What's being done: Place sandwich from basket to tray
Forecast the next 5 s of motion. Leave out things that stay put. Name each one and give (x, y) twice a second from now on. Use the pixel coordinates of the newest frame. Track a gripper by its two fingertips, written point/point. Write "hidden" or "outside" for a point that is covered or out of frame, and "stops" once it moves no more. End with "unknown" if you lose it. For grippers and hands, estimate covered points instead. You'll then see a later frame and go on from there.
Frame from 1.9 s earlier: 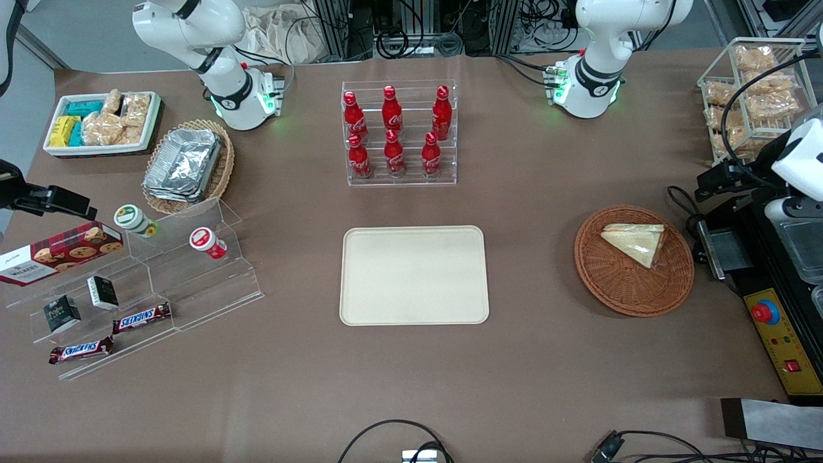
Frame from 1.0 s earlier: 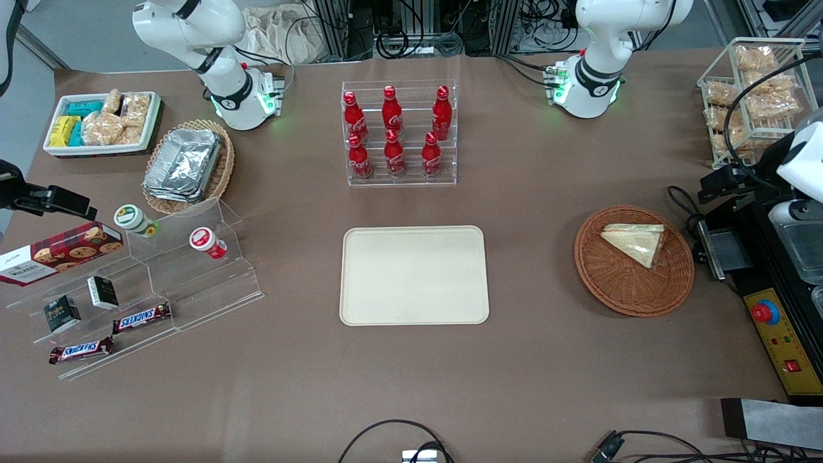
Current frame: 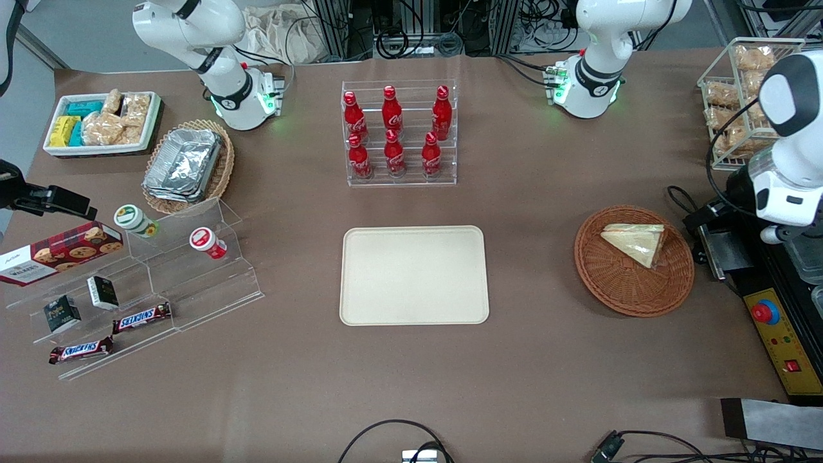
wrapped triangular sandwich: (637, 242) (637, 242) (637, 242) (637, 242) (637, 242) (636, 242) (635, 242) (635, 241) (637, 240) (629, 239) (596, 238)
right gripper: (684, 219)/(688, 228) (668, 227)/(673, 232) (659, 230)/(665, 236) (652, 234)/(658, 240) (648, 238)/(654, 244) (644, 240)/(650, 247) (643, 239)/(649, 246) (640, 236)/(648, 245) (637, 228)/(647, 241) (624, 223)/(636, 239) (591, 227)/(601, 240)

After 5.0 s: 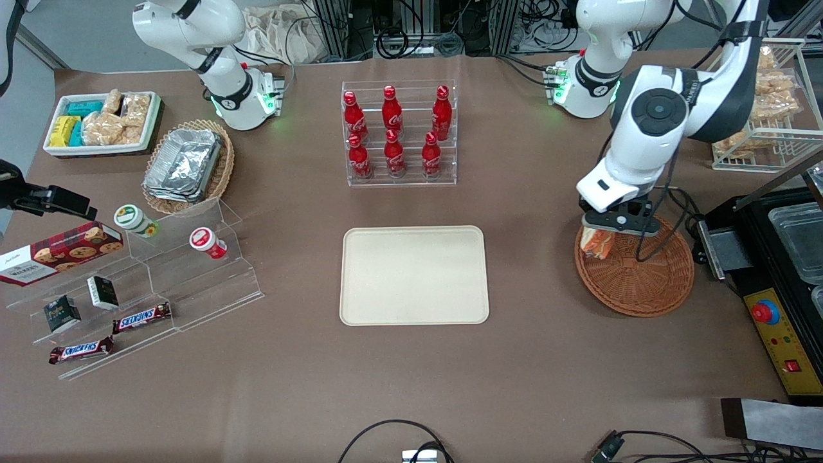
wrapped triangular sandwich: (598, 238) (555, 247) (513, 257) hidden hidden hidden (465, 257) hidden hidden (465, 257) (465, 257)
right gripper: (593, 226)/(603, 239) (551, 238)/(559, 252) (510, 250)/(516, 264) (483, 250)/(487, 265) (469, 248)/(472, 264) (465, 249)/(468, 265) (463, 249)/(466, 266) (470, 252)/(472, 269) (477, 255)/(479, 273) (496, 260)/(499, 278) (525, 267)/(528, 287)

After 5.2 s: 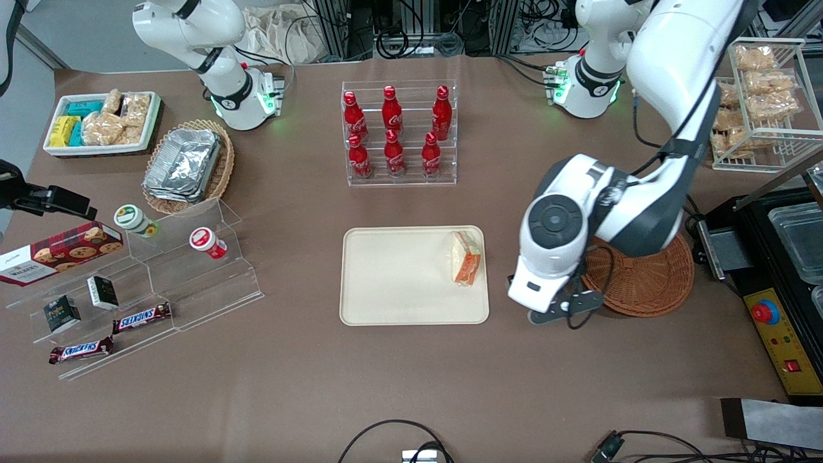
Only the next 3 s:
right gripper: (538, 271)/(541, 291) (565, 264)/(568, 281) (592, 256)/(595, 270) (623, 243)/(626, 256) (672, 210)/(674, 225) (689, 178)/(691, 195) (695, 159)/(697, 178)

